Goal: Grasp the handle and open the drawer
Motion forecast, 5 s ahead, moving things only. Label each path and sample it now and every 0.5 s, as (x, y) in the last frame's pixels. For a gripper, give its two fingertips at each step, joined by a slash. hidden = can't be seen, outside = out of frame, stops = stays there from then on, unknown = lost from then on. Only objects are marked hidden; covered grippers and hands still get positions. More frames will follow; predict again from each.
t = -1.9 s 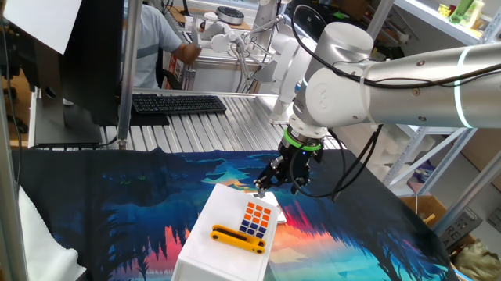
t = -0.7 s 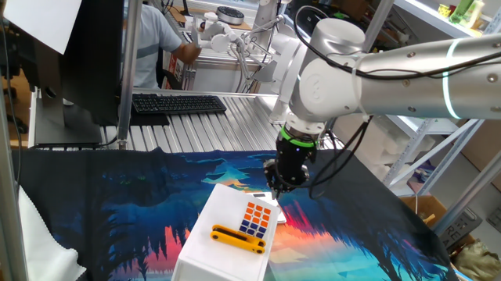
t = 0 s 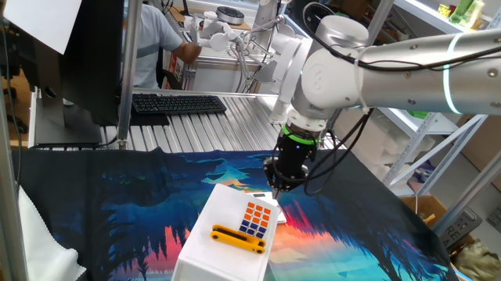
black two-finger gripper: (273, 196)/(276, 199) (267, 195)/(276, 199) (258, 194)/(270, 198) (252, 193)/(266, 198) (245, 192)/(263, 198) (239, 192)/(259, 199) (237, 194)/(256, 201) (237, 194)/(256, 201) (239, 196)/(259, 203) stops

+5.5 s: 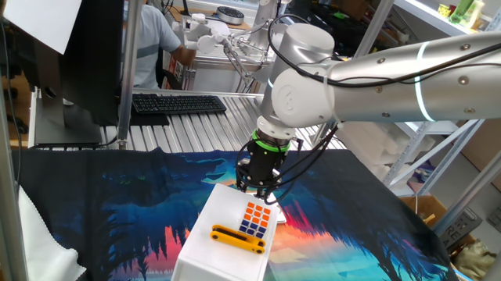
white plastic drawer: (228, 240) (227, 240) (228, 238) (229, 236) (229, 234) (230, 232) (230, 230) (231, 228) (231, 226) (232, 224) (233, 222)
black two-finger gripper: (242, 197)/(257, 203) (242, 197)/(257, 202) (243, 195)/(256, 200) (245, 193)/(256, 197) (244, 192)/(255, 196) (245, 190)/(256, 194) (245, 189)/(256, 192) (246, 187)/(257, 191) (246, 186)/(257, 190) stops

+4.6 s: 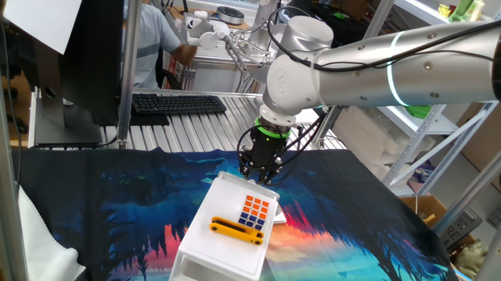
white plastic drawer: (233, 224) (233, 222) (234, 220) (235, 219) (236, 218) (237, 216) (238, 214) (239, 213) (239, 211) stops
black two-finger gripper: (247, 183)/(258, 187) (247, 181)/(258, 185) (248, 180)/(259, 184) (249, 178)/(260, 182) (249, 178)/(260, 182) (250, 176)/(261, 180) (251, 174)/(262, 178) (251, 173)/(262, 177) (252, 171)/(263, 175) stops

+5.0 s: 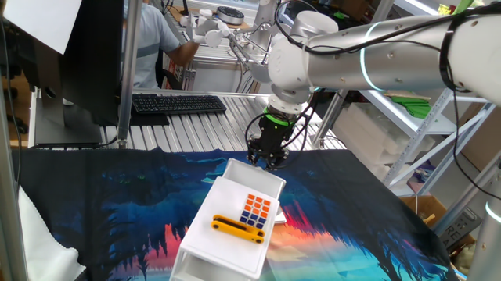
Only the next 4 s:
black two-finger gripper: (254, 169)/(265, 173) (255, 169)/(266, 173) (257, 167)/(267, 171) (258, 167)/(269, 171) (260, 167)/(271, 171) (260, 167)/(272, 172) (261, 168)/(272, 173) (253, 163)/(275, 173) (251, 156)/(277, 167)

